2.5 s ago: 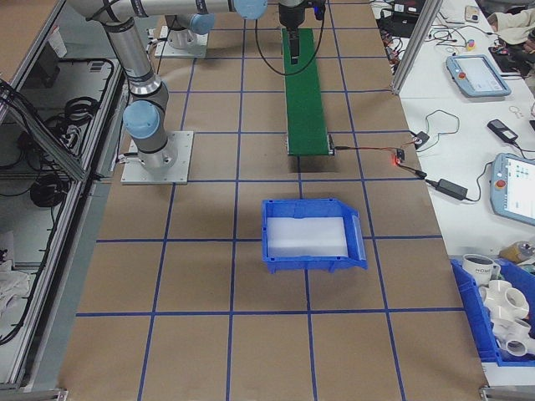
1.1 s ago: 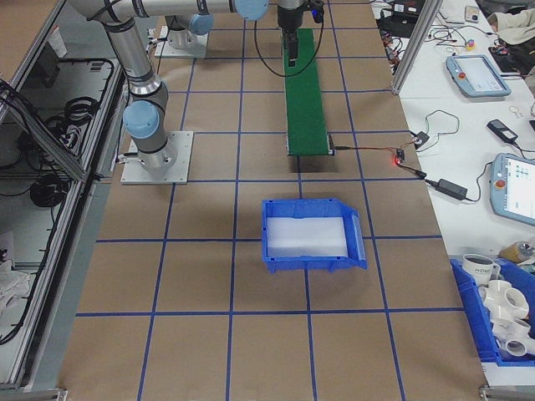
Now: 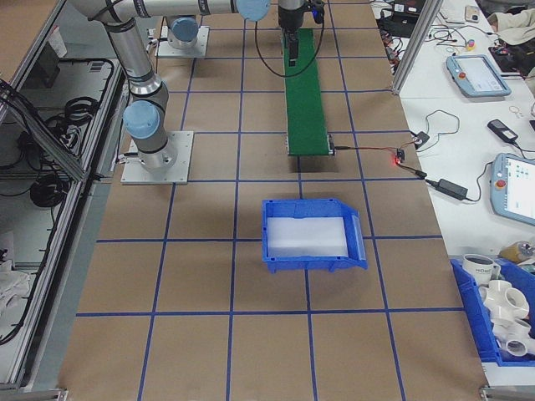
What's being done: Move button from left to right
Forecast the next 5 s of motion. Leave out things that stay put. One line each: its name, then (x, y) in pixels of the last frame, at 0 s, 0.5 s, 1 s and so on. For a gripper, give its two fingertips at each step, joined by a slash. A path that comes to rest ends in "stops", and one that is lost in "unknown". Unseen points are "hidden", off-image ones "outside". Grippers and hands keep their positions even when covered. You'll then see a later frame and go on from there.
white push button with green cap: hidden hidden hidden hidden hidden hidden (301, 35) (301, 39) (302, 44) (302, 49) (303, 55)

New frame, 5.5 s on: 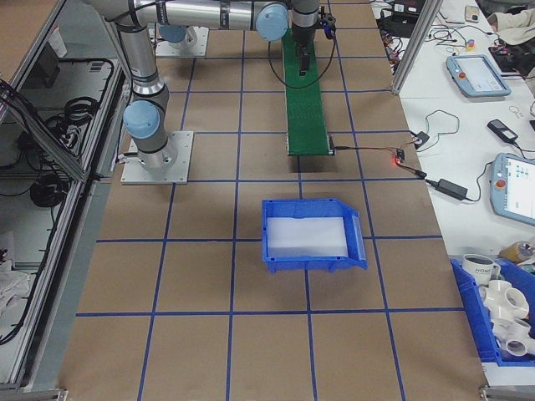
white push button with green cap: (303, 62) (303, 68) (304, 74) (305, 81) (306, 87) (306, 94) (308, 100) (311, 105) (313, 120) (313, 152) (314, 183)
robot gripper: (303, 75)/(303, 70) (305, 81)/(305, 76) (307, 86)/(307, 81) (310, 91)/(309, 85) (311, 95)/(311, 89) (310, 101)/(309, 95) (309, 108)/(309, 101) (312, 112)/(312, 107) (314, 127)/(314, 122) (315, 159)/(315, 154) (316, 190)/(315, 185)

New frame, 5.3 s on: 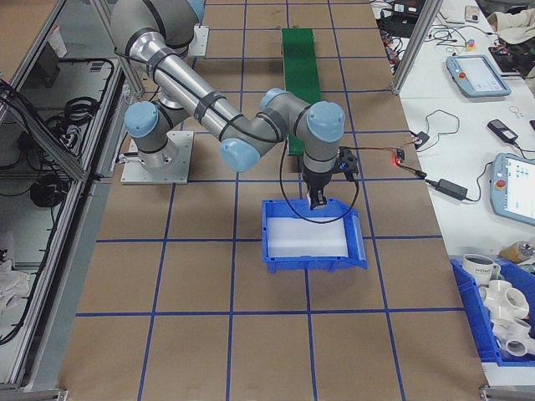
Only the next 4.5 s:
white push button with green cap: (314, 200) (313, 215) (312, 229) (310, 235) (308, 235) stops
robot gripper: (317, 208)/(316, 203) (315, 223)/(315, 218) (314, 238)/(313, 232) (312, 246)/(312, 239) (310, 248)/(310, 239) (311, 245)/(310, 235) (306, 194)/(306, 186) (301, 150)/(301, 143) (297, 114)/(297, 108) (293, 78)/(293, 74)

